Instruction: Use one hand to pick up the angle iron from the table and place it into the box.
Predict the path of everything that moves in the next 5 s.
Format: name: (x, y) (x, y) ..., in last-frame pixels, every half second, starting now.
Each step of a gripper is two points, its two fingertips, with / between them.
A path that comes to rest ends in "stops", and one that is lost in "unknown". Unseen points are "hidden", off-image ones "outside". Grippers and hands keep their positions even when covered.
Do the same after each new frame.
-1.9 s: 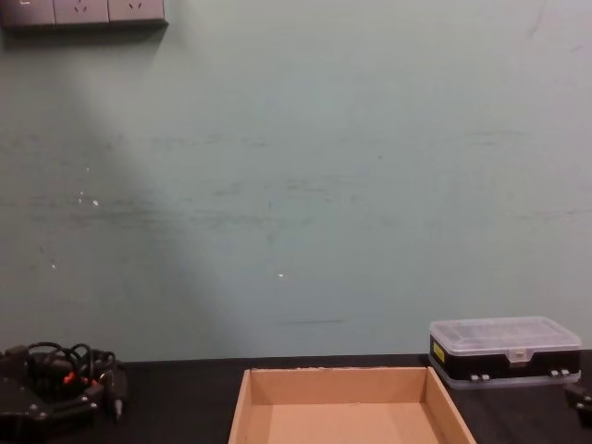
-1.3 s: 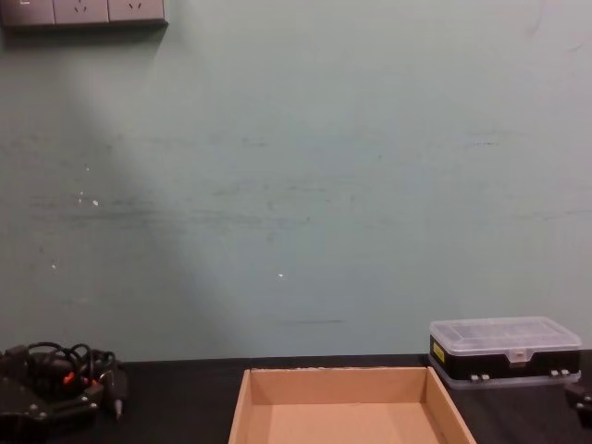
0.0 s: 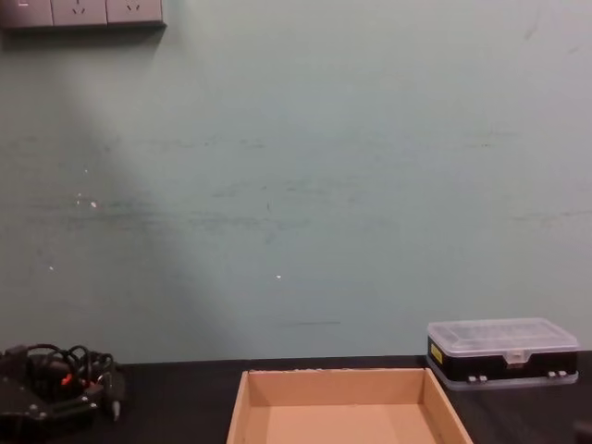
silver angle bracket: hidden hidden hidden hidden hidden hidden hidden hidden (488, 403) (413, 371) (357, 380)
robot's right gripper: outside outside outside outside outside outside outside outside (491, 432)/(513, 411) (383, 335)/(407, 322) (336, 378)/(360, 363)

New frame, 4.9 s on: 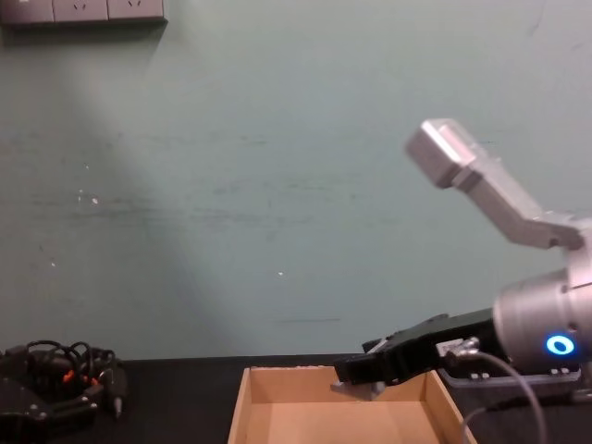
silver angle bracket: (361, 376) (343, 392) (344, 392) (354, 421) (358, 433) stops
robot's right gripper: (341, 372)/(365, 356) (324, 388)/(349, 373) (325, 388)/(350, 373) (314, 395)/(359, 366) (311, 397)/(364, 364) (337, 361)/(381, 319) outside/(404, 416) outside outside outside outside

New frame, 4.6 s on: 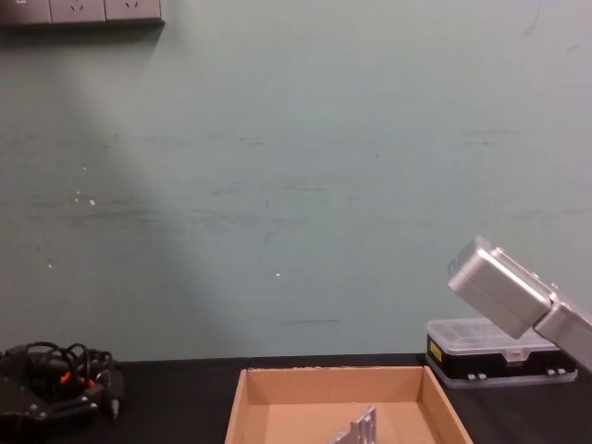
silver angle bracket: hidden hidden hidden hidden (356, 340) (379, 340) (377, 372) (379, 389) (383, 403) stops
robot's right gripper: outside outside outside outside (369, 298)/(373, 295) (384, 319)/(388, 317) (382, 352)/(385, 349) (382, 368)/(385, 365) (373, 374)/(389, 360) (363, 382)/(398, 352) (345, 341)/(389, 310)

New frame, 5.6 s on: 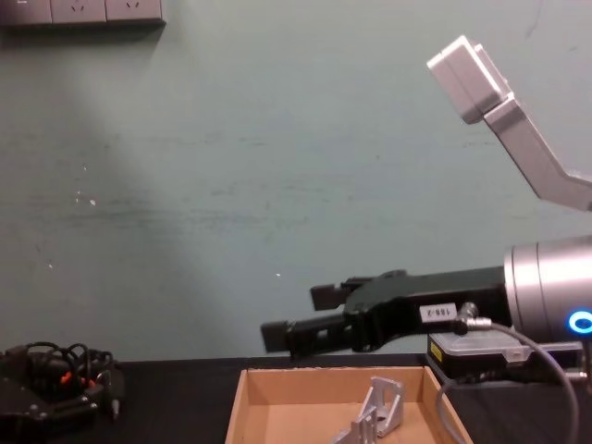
silver angle bracket: hidden hidden hidden hidden hidden hidden hidden hidden hidden (181, 372) (273, 356)
robot's right gripper: (267, 341)/(313, 301) outside/(244, 388) outside outside outside outside outside outside outside (135, 440)/(164, 394) (267, 373)/(289, 341)

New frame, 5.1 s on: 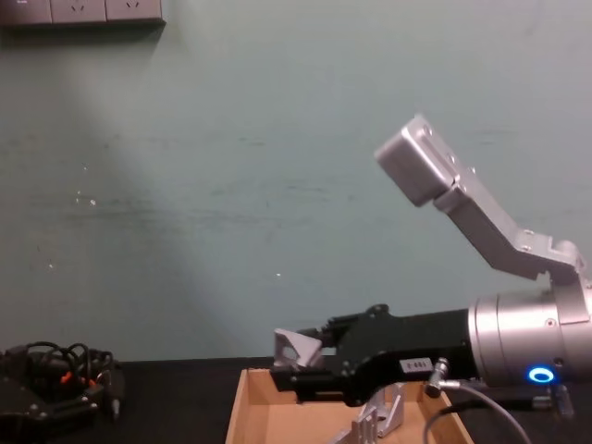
silver angle bracket: (296, 352) (304, 390) (287, 402) (287, 416) (294, 437) hidden (295, 441) stops
robot's right gripper: (280, 379)/(301, 348) (287, 419)/(307, 386) (268, 432)/(288, 399) outside/(290, 410) outside/(296, 400) outside/(297, 392) (284, 326)/(331, 281) (411, 339)/(468, 300) (415, 343)/(473, 303) (414, 343)/(472, 303) unknown

